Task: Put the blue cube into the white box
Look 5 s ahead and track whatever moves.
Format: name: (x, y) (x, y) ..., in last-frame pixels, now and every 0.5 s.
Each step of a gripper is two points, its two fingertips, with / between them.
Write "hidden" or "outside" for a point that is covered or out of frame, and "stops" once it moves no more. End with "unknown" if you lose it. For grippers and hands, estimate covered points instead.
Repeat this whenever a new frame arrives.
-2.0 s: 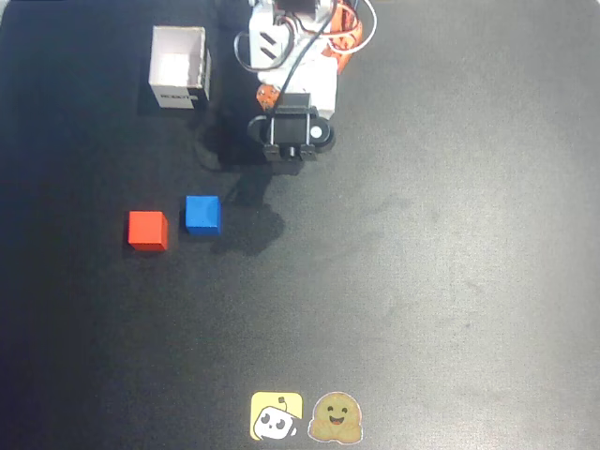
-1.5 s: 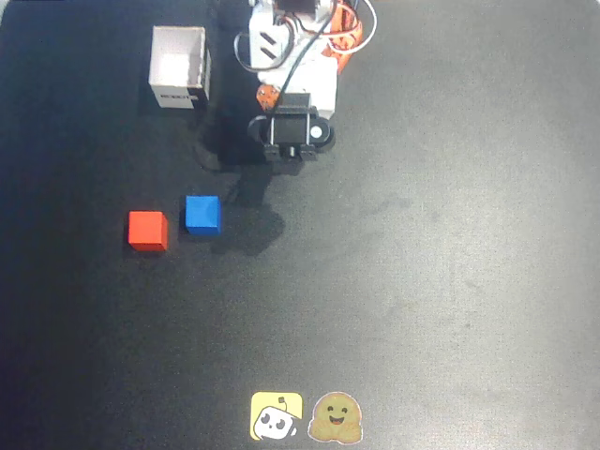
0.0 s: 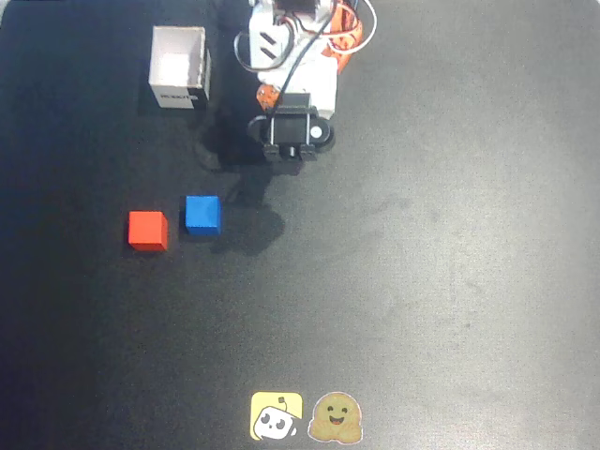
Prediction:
blue cube: (202, 215) (202, 215) (202, 215) (202, 215) (202, 215) hidden hidden (202, 215) (202, 215) (202, 215) (192, 187)
gripper: (301, 154)/(301, 154) (301, 154)/(301, 154) (269, 168)/(269, 168) (206, 199)/(206, 199) (192, 208)/(180, 204) (216, 218)/(179, 211) (224, 216)/(181, 208) (227, 222)/(184, 213) (229, 214)/(187, 206) (224, 224)/(182, 216) (220, 223)/(197, 218)

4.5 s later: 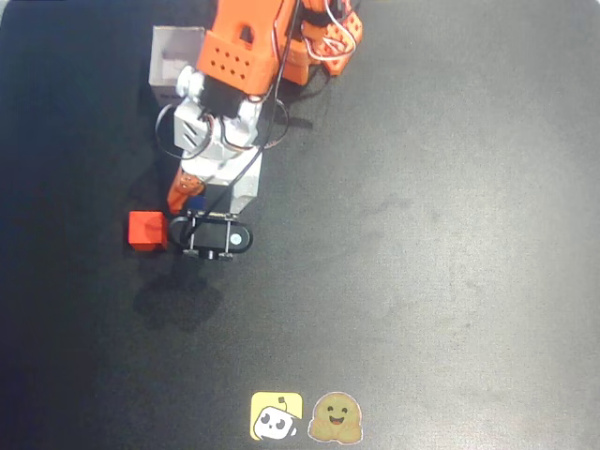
blue cube: (202, 215) (192, 187) (181, 158) hidden (177, 36) (173, 35) (172, 35) hidden hidden hidden (186, 72)
gripper: (224, 224)/(182, 216) (220, 223)/(197, 218) (197, 196)/(173, 189) (180, 115)/(155, 103) (180, 64)/(159, 47) (179, 58)/(160, 39) (179, 57)/(161, 39) (180, 63)/(151, 35) (178, 63)/(177, 63) (225, 145)/(225, 145) (322, 167)/(322, 167)

